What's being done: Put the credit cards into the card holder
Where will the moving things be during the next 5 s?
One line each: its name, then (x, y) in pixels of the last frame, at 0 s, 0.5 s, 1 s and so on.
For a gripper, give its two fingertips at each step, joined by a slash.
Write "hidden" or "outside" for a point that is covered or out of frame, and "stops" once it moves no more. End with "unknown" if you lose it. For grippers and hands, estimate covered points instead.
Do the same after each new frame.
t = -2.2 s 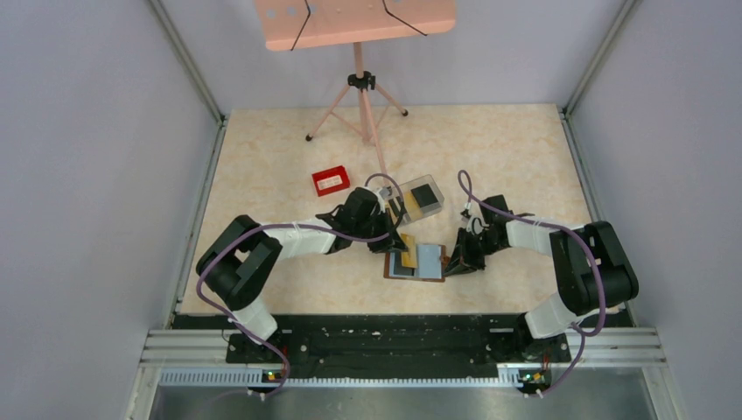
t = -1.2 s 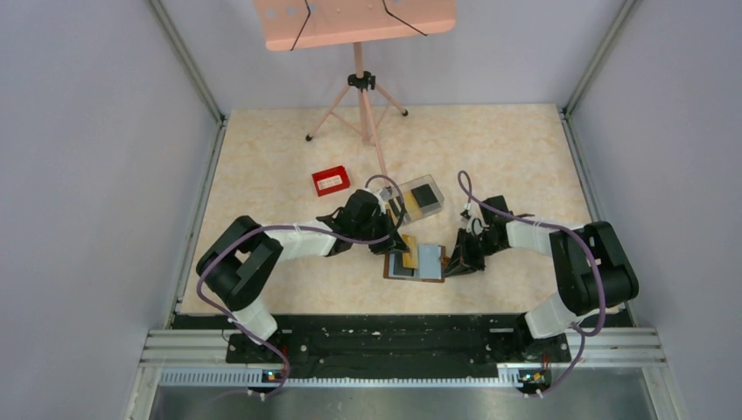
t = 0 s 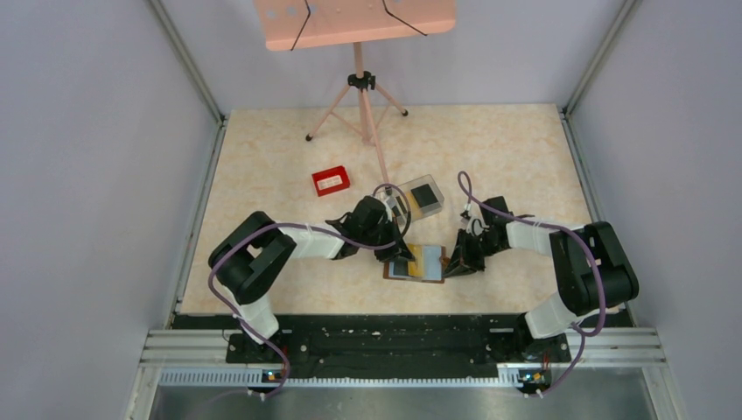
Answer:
robot's left gripper: (414, 259)/(414, 259) (413, 260)/(413, 260) (414, 262)/(414, 262) (418, 263)/(419, 262) (409, 264)/(421, 263) (407, 262)/(419, 262) (419, 264)/(428, 264) (406, 261)/(420, 261) (391, 267)/(402, 266) stops
robot's right gripper: (444, 275)/(444, 275) (444, 275)/(444, 275) (444, 276)/(444, 276) (444, 276)/(444, 276) (444, 276)/(445, 276) (445, 275)/(445, 275) (445, 275)/(445, 275) (447, 262)/(449, 263) (446, 260)/(446, 260) (425, 259)/(425, 259) (416, 266)/(416, 266)

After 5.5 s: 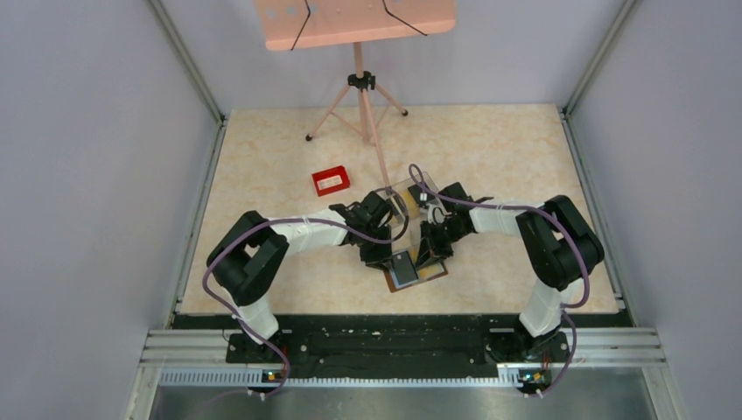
robot's left gripper: (389, 269)/(394, 269) (397, 264)/(400, 264) (412, 260)/(414, 260) (420, 257)/(423, 257) (432, 259)/(444, 258) (433, 247)/(446, 248) (387, 198)/(401, 195) (370, 200)/(380, 196) (365, 212)/(372, 210) (370, 214)/(371, 214) (370, 215)/(370, 215)
robot's right gripper: (416, 268)/(416, 268) (417, 269)/(417, 269) (420, 267)/(420, 267) (432, 258)/(432, 258) (453, 245)/(453, 245) (450, 234)/(454, 234) (421, 200)/(437, 200) (396, 202)/(409, 202) (388, 212)/(396, 212) stops

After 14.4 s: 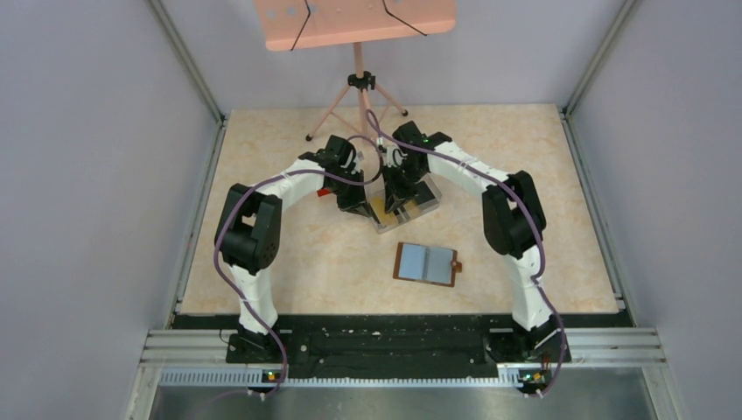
gold credit card with black stripe: (381, 210) (381, 209) (380, 208) (388, 196) (395, 193) (397, 194) (399, 196) (403, 219) (413, 254) (415, 264) (416, 263)
robot's left gripper: (371, 215)/(371, 215) (370, 215)/(370, 215) (370, 215)/(370, 215) (359, 185)/(370, 183) (381, 193)/(388, 189) (394, 194)/(396, 192) (397, 194)/(397, 194) (401, 216)/(401, 216) (413, 255)/(413, 255) stops
robot's right gripper: (385, 212)/(386, 212) (374, 211)/(379, 211) (380, 213)/(380, 213) (389, 199)/(389, 199) (401, 196)/(401, 196) (400, 195)/(400, 195) (402, 197)/(402, 197) (407, 204)/(413, 209) (429, 235)/(444, 240) (445, 258)/(467, 263) (452, 262)/(462, 264)

